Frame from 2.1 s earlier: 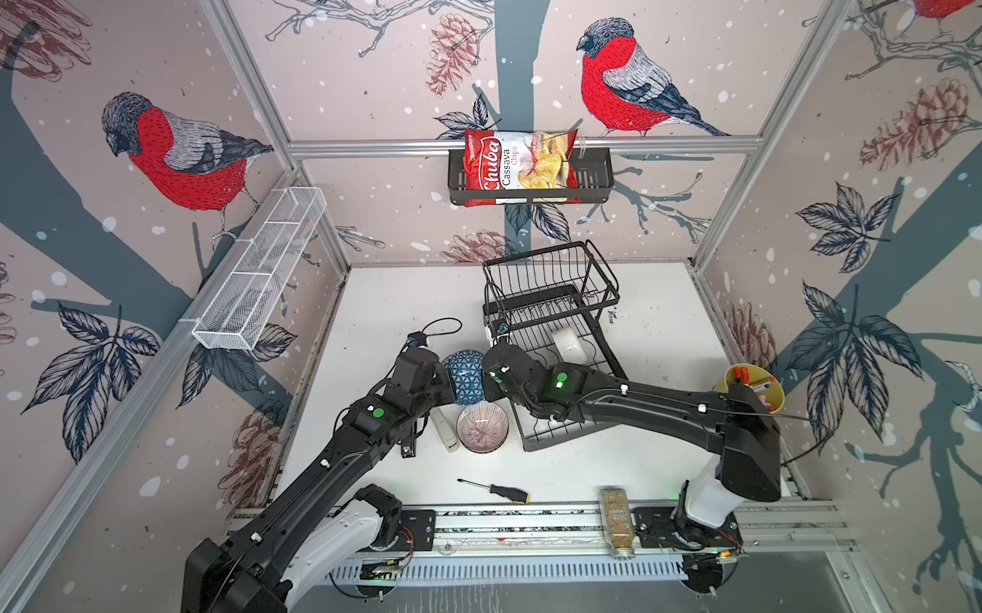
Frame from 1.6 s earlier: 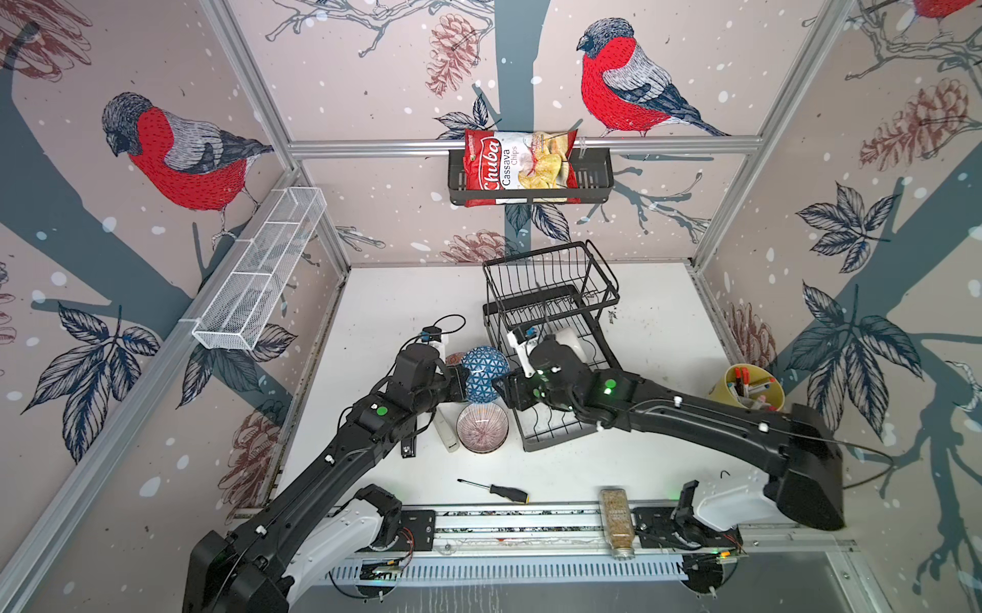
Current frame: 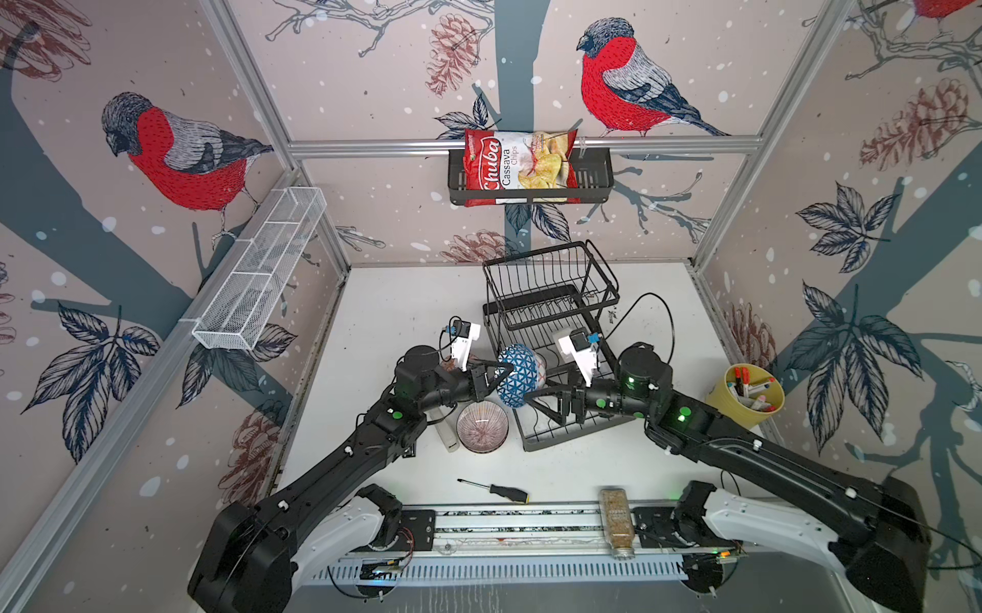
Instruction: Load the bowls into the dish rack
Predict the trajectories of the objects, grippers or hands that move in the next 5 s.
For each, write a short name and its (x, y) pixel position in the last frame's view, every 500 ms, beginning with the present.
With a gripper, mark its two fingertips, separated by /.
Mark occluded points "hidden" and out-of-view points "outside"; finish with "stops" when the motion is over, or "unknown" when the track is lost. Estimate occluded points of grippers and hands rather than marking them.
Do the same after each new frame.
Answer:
blue patterned bowl: (519, 374) (520, 372) (522, 372) (532, 372) (540, 363) (535, 353) (530, 351) (524, 346) (523, 342) stops
robot's left gripper: (511, 366)/(513, 367) (514, 363)/(515, 363) (513, 363)/(519, 365) (507, 362)/(522, 367) (484, 359)/(507, 362) (468, 362)/(494, 363) (460, 363)/(486, 364) stops
robot's right gripper: (525, 396)/(537, 376) (527, 390)/(537, 377) (528, 392)/(539, 378) (536, 390)/(550, 378) (539, 380)/(559, 371) (526, 374)/(549, 362) (521, 369)/(544, 353) (520, 363)/(541, 344) (524, 357)/(541, 337) (526, 350)/(542, 331) (524, 347)/(539, 329)

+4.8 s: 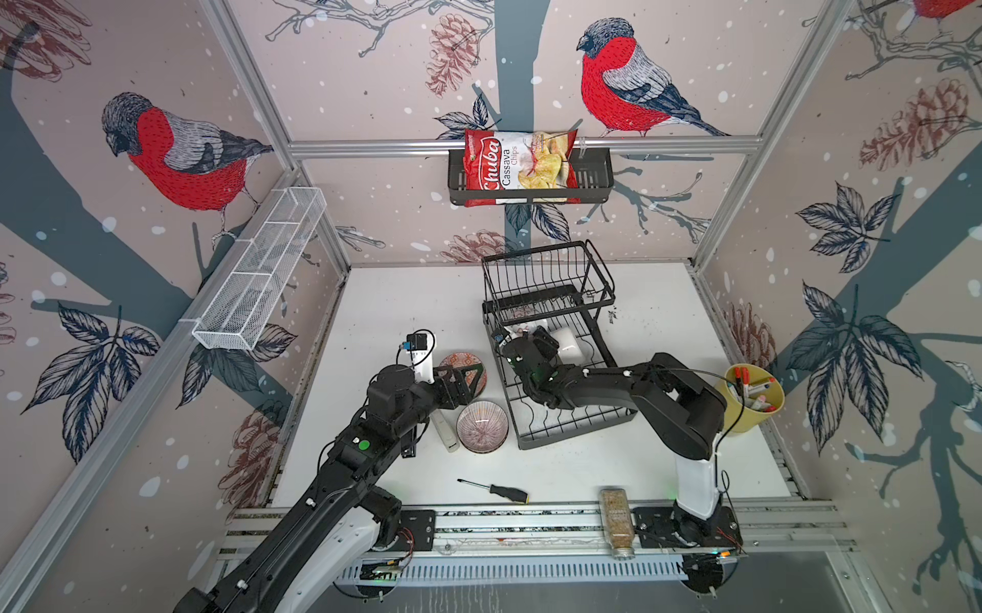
robot's left gripper: (454, 367)/(482, 367) (454, 367)/(482, 367) (454, 367)/(482, 367) (455, 367)/(482, 367) (453, 367)/(481, 366) (445, 371)/(475, 367) (438, 378)/(469, 372) (441, 391)/(471, 385) (449, 411)/(479, 406) (455, 423)/(479, 419) (458, 425)/(475, 422)
robot's right gripper: (524, 346)/(539, 328) (523, 348)/(539, 330) (521, 351)/(538, 331) (520, 349)/(538, 329) (518, 344)/(538, 326) (513, 362)/(535, 342) (519, 367)/(546, 348) (533, 362)/(565, 350) (552, 352)/(585, 347) stops

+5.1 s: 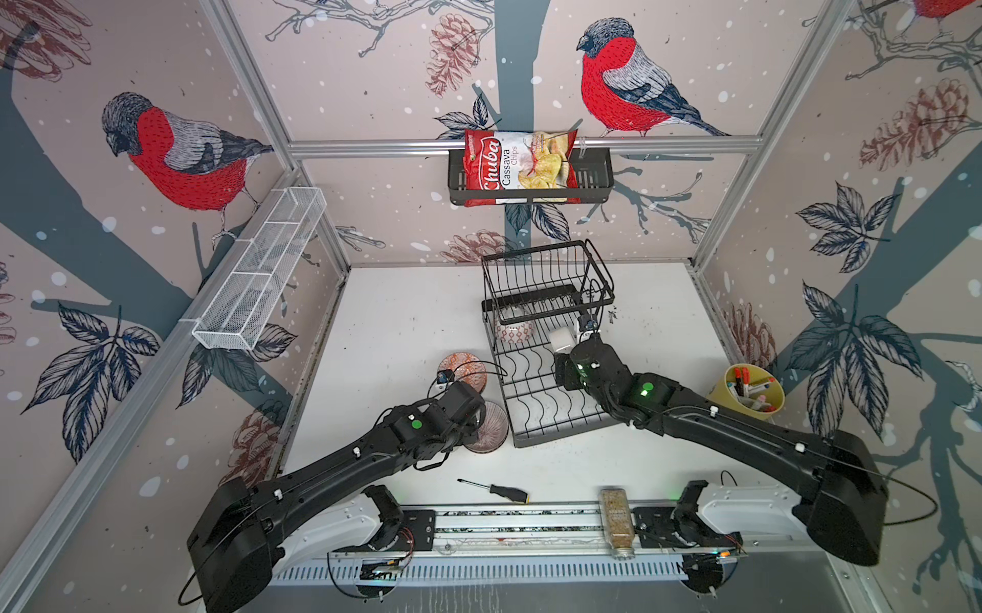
pink striped bowl: (482, 426) (484, 426) (485, 425) (486, 418) (496, 409) (505, 399) (509, 394) stops
robot's left gripper: (457, 425)/(473, 423) (459, 427)/(465, 426) (460, 425)/(462, 425) (461, 418)/(463, 417) (471, 408)/(473, 407) (481, 397)/(483, 397) (485, 390)/(487, 390) stops
robot's right gripper: (555, 355)/(587, 351) (555, 356)/(587, 351) (551, 357)/(583, 352) (547, 361)/(578, 355) (533, 373)/(559, 365) (529, 385)/(549, 377) (525, 385)/(542, 378) (525, 380)/(533, 377) stops

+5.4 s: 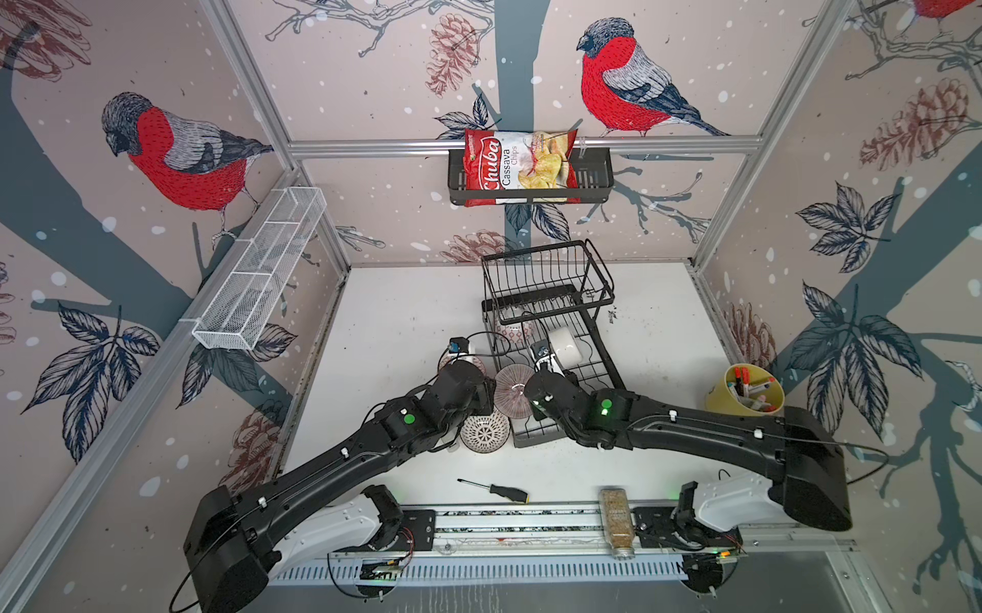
pink striped bowl: (516, 391) (522, 379) (523, 371) (526, 365) (530, 359) (531, 354) stops
robot's left gripper: (479, 383)/(495, 383) (470, 382)/(490, 381) (464, 382)/(484, 380) (461, 381)/(481, 379) (456, 383)/(476, 381) (456, 384)/(476, 382) (456, 385)/(475, 383) (445, 389)/(466, 386) (445, 389)/(464, 386) (439, 390)/(459, 387) (437, 390)/(459, 387)
robot's right gripper: (536, 379)/(539, 378) (549, 365)/(552, 364) (553, 357)/(556, 356) (547, 353)/(550, 352) (543, 351)/(544, 349) (545, 345)/(546, 344) (544, 345)/(546, 344) (544, 342)/(546, 341) (538, 346)/(540, 345) (531, 348)/(535, 345) (523, 358)/(537, 344)

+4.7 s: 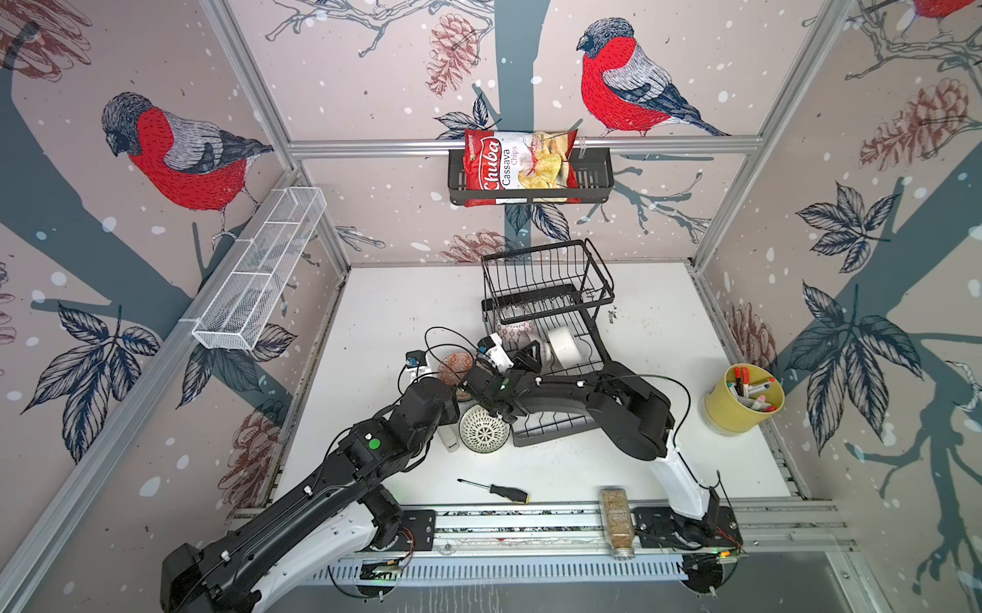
robot's left gripper: (438, 390)/(458, 387) (435, 390)/(460, 386) (441, 387)/(466, 383) (436, 385)/(462, 378) (439, 388)/(465, 381) (445, 392)/(473, 386) (443, 396)/(480, 388) (445, 414)/(480, 409) (451, 426)/(484, 423) (456, 427)/(484, 426) (463, 430)/(481, 429)
robot's right gripper: (528, 351)/(535, 345) (517, 360)/(535, 343) (519, 359)/(542, 341) (526, 361)/(554, 344) (533, 360)/(566, 345) (538, 358)/(579, 348) (554, 344)/(596, 340) (548, 353)/(588, 345) (544, 361)/(584, 351) (544, 365)/(581, 356) (543, 368)/(579, 358)

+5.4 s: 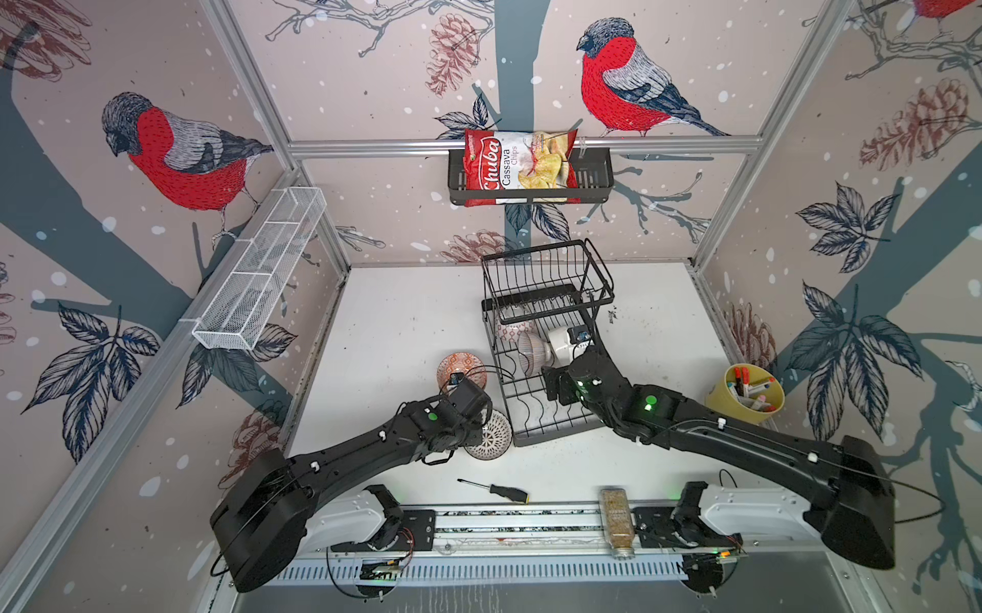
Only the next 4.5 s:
white lattice-patterned bowl: (486, 434) (488, 432) (490, 428) (494, 418) (501, 406) (511, 398) (516, 395) (519, 392) (532, 383) (565, 372)
robot's left gripper: (465, 429)/(475, 429) (467, 430)/(470, 430) (467, 427)/(470, 427) (472, 414)/(474, 414) (477, 402)/(479, 402) (490, 391)/(492, 391) (496, 390)/(498, 390) (499, 387)/(501, 387) (502, 376)/(519, 378) (500, 372)/(527, 376)
robot's right gripper: (542, 369)/(578, 360) (539, 371)/(574, 361) (534, 375)/(569, 364) (525, 380)/(556, 368) (523, 387)/(541, 379) (528, 386)/(539, 382) (534, 381)/(538, 379) (539, 380)/(541, 379) (555, 371)/(557, 370) (584, 364)/(586, 363)

